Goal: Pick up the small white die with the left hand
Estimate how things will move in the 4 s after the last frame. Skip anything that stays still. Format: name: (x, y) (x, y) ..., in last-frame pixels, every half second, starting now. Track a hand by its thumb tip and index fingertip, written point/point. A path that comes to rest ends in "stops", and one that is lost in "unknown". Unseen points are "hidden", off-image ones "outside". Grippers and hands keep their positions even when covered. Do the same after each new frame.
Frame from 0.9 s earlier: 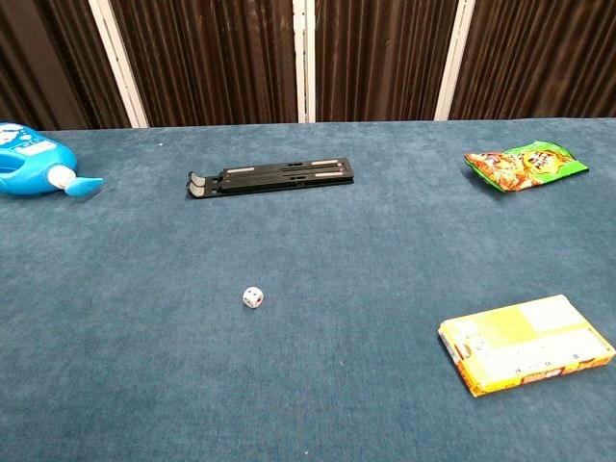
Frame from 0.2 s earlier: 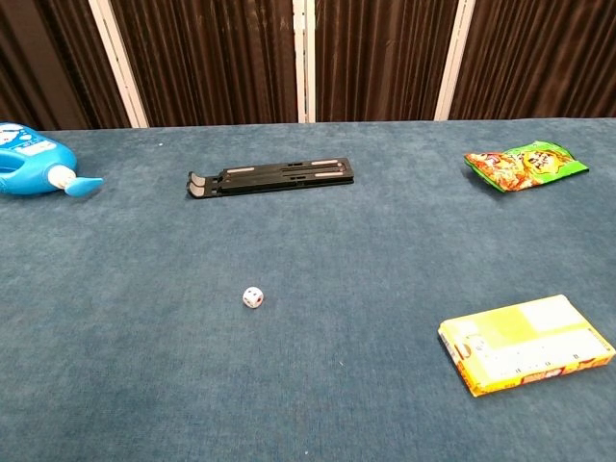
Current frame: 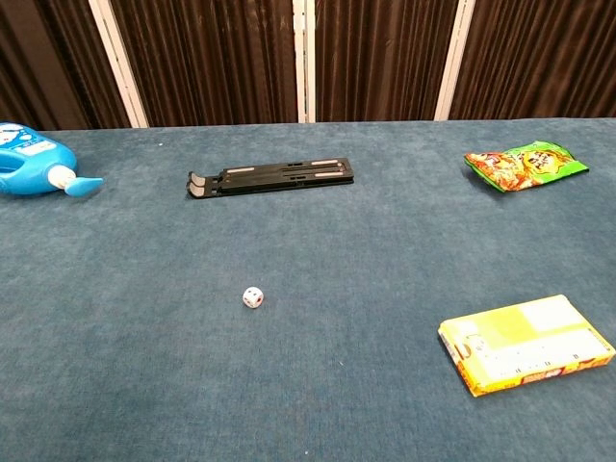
small white die: (253, 297) (253, 297) (253, 297) (253, 297) (253, 297) (253, 288) (231, 221) (254, 248) (293, 227)
left robot hand: outside (25, 217)/(64, 163) (193, 269)/(232, 233) (223, 291)/(257, 259) (240, 306)/(270, 279) (243, 294)/(264, 279) (224, 226)/(241, 215) (171, 177)/(217, 121) (92, 209)/(136, 134)

